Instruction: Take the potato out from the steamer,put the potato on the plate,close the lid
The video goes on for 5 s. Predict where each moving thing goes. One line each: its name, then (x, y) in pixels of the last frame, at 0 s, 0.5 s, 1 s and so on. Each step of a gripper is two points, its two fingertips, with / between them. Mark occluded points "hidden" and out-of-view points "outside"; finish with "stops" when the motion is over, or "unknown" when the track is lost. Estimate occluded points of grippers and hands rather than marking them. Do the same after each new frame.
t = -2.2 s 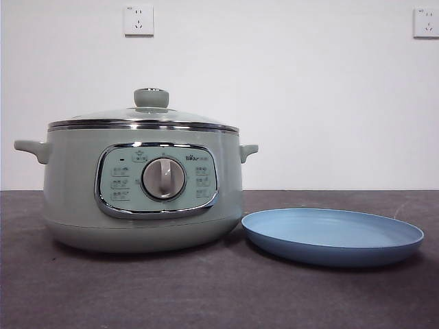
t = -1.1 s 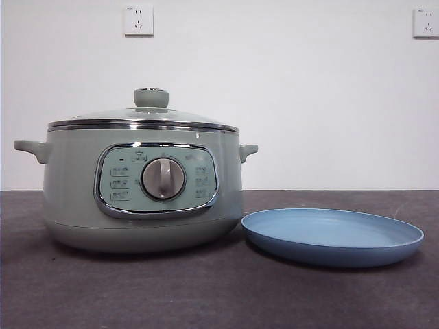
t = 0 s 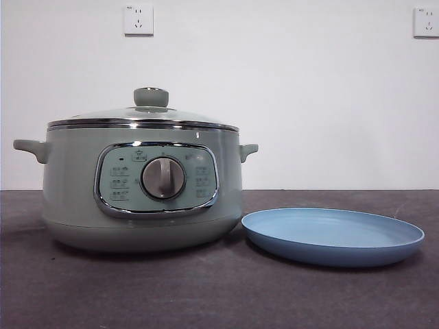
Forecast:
glass lid with green knob: (144, 114) (144, 114) (144, 114) (144, 114) (143, 114) (142, 110) (143, 23) hidden hidden hidden hidden
left gripper: outside outside (123, 55)/(172, 32) (128, 84)/(172, 73) (134, 106)/(171, 104) (134, 104)/(168, 103) outside outside outside outside outside
right gripper: outside outside outside outside outside outside outside outside (175, 0)/(213, 19) (114, 114)/(171, 127) (116, 143)/(166, 147)

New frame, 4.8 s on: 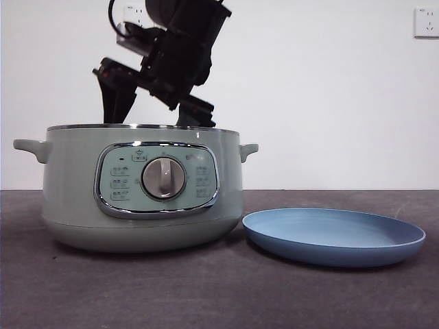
glass lid with green knob: hidden hidden hidden hidden hidden hidden (118, 0) (146, 60) (153, 105) (141, 112) (142, 112)
orange-brown potato: hidden (154, 136) (307, 20) (322, 78) (331, 215) (337, 219) (331, 219) stops
left gripper: outside outside outside outside outside outside outside (144, 52)/(176, 50) (144, 94)/(176, 91) (134, 105)/(167, 104) (135, 101)/(168, 99)
right gripper: (108, 144)/(168, 151) (134, 140)/(167, 136) (285, 22)/(324, 19) (299, 82)/(341, 74) (306, 219)/(348, 213) (305, 227)/(354, 222) (314, 54)/(371, 74) outside outside outside outside

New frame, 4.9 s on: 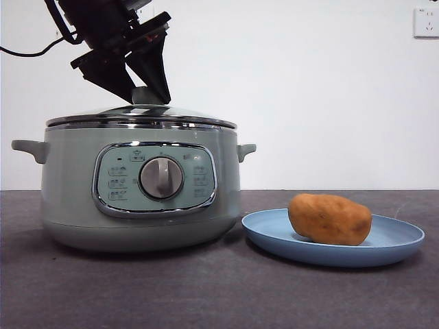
left gripper: (134, 104)/(168, 103) (135, 94)/(170, 86) outside outside outside outside outside outside outside outside outside

